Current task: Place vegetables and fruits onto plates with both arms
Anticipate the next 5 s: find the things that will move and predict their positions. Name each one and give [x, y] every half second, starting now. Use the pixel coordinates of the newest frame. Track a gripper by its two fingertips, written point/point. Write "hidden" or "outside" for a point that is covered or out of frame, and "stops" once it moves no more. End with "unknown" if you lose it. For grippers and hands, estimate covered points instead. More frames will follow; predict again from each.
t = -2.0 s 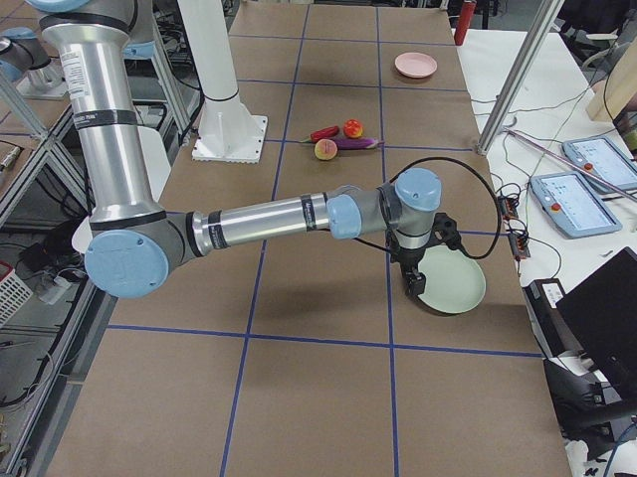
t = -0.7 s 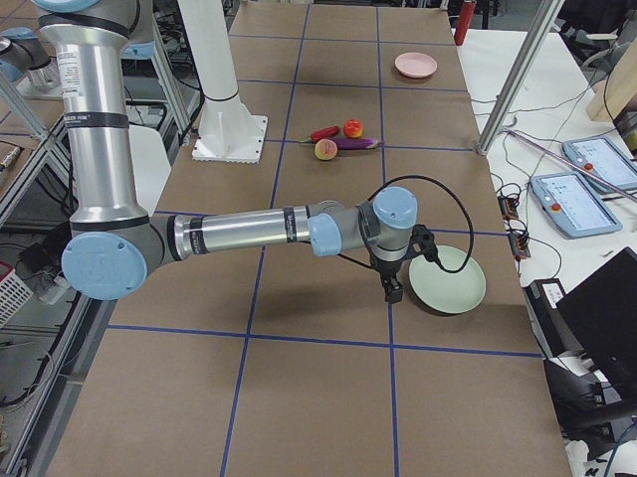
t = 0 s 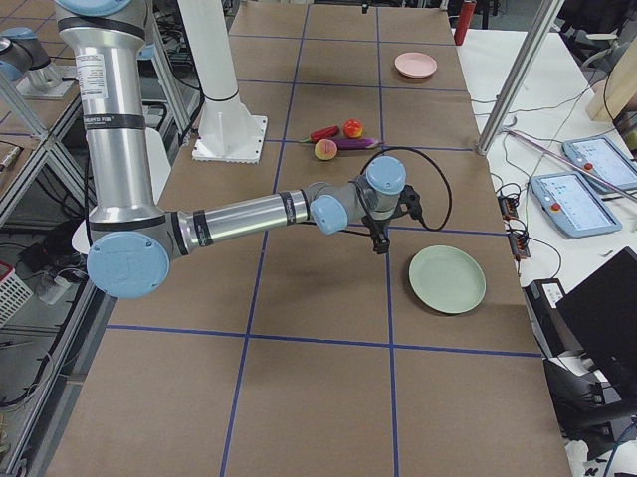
yellow-pink peach: [325, 150] [325, 150] [325, 150] [325, 150] [325, 150] [325, 150] [325, 150] [346, 159] [370, 170] [395, 181] [428, 219]
robot's left gripper: [365, 13]/[363, 17] [368, 31]/[367, 35] [368, 47]/[369, 52] [367, 57]/[368, 62] [367, 58]/[368, 64] [367, 58]/[368, 64] [367, 58]/[368, 64] [367, 58]/[369, 64] [368, 70]/[371, 76] [378, 99]/[381, 109] [376, 122]/[377, 135]
robot's right gripper: [367, 218]/[377, 246] [370, 187]/[375, 212] [364, 155]/[363, 178] [342, 134]/[337, 154] [329, 132]/[323, 151] [329, 135]/[323, 153] [330, 138]/[324, 156] [329, 140]/[324, 154] [350, 137]/[344, 152] [395, 169]/[392, 186] [436, 213]/[435, 230]

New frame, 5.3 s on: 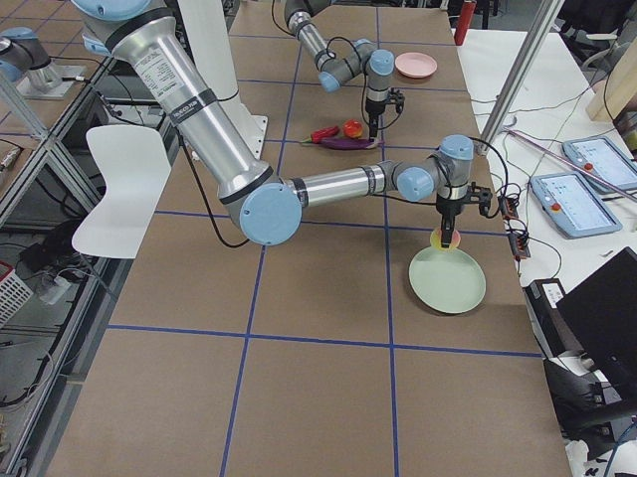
yellow-pink peach: [445, 240] [445, 250] [445, 261] [446, 264] [447, 272] [448, 283] [450, 293] [447, 291] [443, 285] [441, 282] [440, 280]
purple eggplant: [350, 143] [350, 143] [350, 143] [350, 143] [350, 143] [350, 143] [350, 143] [358, 128] [367, 110] [384, 87] [404, 60]
robot's left gripper: [371, 128]/[371, 142] [367, 132]/[367, 146] [367, 133]/[367, 147] [370, 133]/[370, 147] [372, 133]/[372, 147] [369, 138]/[369, 150] [368, 142]/[368, 152] [373, 140]/[373, 145] [384, 113]/[386, 118] [404, 88]/[405, 92] [421, 61]/[421, 65]
robot's right gripper: [445, 228]/[444, 245] [450, 246]/[448, 263] [447, 254]/[445, 270] [447, 255]/[445, 272] [447, 256]/[445, 272] [443, 262]/[442, 279] [448, 261]/[448, 282] [449, 249]/[448, 272] [437, 230]/[437, 252] [407, 188]/[404, 209] [374, 153]/[369, 172]

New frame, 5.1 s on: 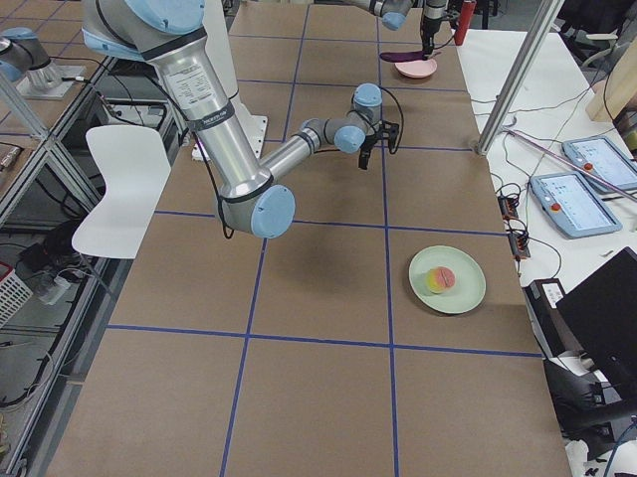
purple eggplant: [407, 56] [411, 52] [414, 50] [416, 54] [417, 58] stops
red pomegranate: hidden hidden hidden hidden [352, 129] [352, 129] [352, 129] [352, 129] [356, 127] [372, 131] [406, 159]
robot's left gripper: [422, 57]/[423, 62] [424, 42]/[427, 46] [425, 47]/[429, 51] [426, 50]/[431, 54] [426, 45]/[435, 55] [426, 46]/[436, 56] [426, 47]/[436, 58] [428, 48]/[438, 57] [420, 57]/[432, 64] [389, 89]/[404, 94] [352, 106]/[369, 114]
robot's right gripper: [371, 150]/[366, 169] [360, 138]/[355, 158] [359, 137]/[354, 156] [358, 137]/[353, 156] [355, 128]/[349, 146] [355, 118]/[348, 136] [354, 118]/[347, 135] [354, 120]/[348, 135] [357, 118]/[351, 132] [381, 116]/[375, 130] [414, 140]/[408, 156]

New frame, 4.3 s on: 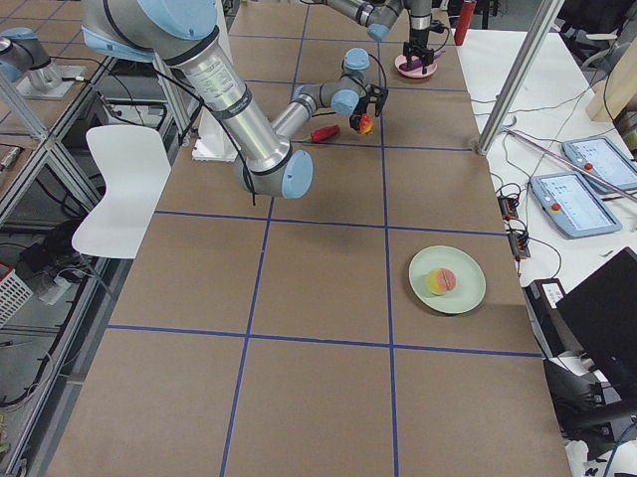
red pomegranate: [362, 123] [396, 151] [429, 178] [460, 205] [467, 231] [463, 251] [458, 260] stops
red chili pepper: [322, 134] [322, 134] [322, 134] [322, 134] [319, 132] [325, 128] [350, 108] [385, 78] [420, 49] [424, 57] [427, 65]
robot's left gripper: [399, 79]/[414, 85] [363, 101]/[380, 108] [331, 118]/[347, 127] [315, 128]/[330, 137] [312, 132]/[324, 140] [319, 133]/[325, 137] [340, 121]/[346, 124] [378, 90]/[383, 92] [416, 56]/[420, 59] [426, 53]/[430, 56] [426, 57]/[431, 61]
robot's right gripper: [372, 115]/[365, 129] [403, 130]/[398, 146] [438, 165]/[434, 181] [461, 195]/[457, 211] [470, 221]/[465, 237] [466, 237]/[461, 253] [461, 243]/[455, 264] [461, 229]/[457, 250] [432, 200]/[429, 223] [411, 185]/[406, 208] [385, 176]/[381, 200]

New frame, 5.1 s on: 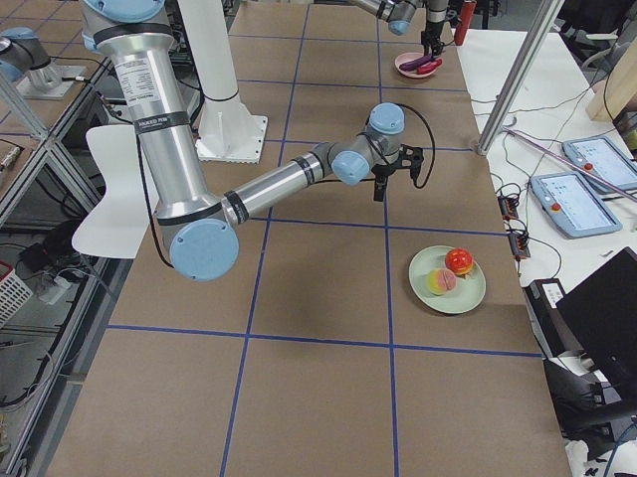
robot's left gripper: [425, 57]/[431, 62] [424, 53]/[434, 61] [404, 41]/[409, 48] [376, 18]/[377, 24] [366, 1]/[364, 8] outside/[357, 2] outside outside stops
robot's right gripper: [384, 175]/[380, 199] [376, 178]/[371, 203] [370, 192]/[365, 218] [360, 230]/[359, 259] [356, 258]/[358, 290] [350, 273]/[355, 306] [350, 274]/[354, 307] [352, 282]/[356, 315] stops

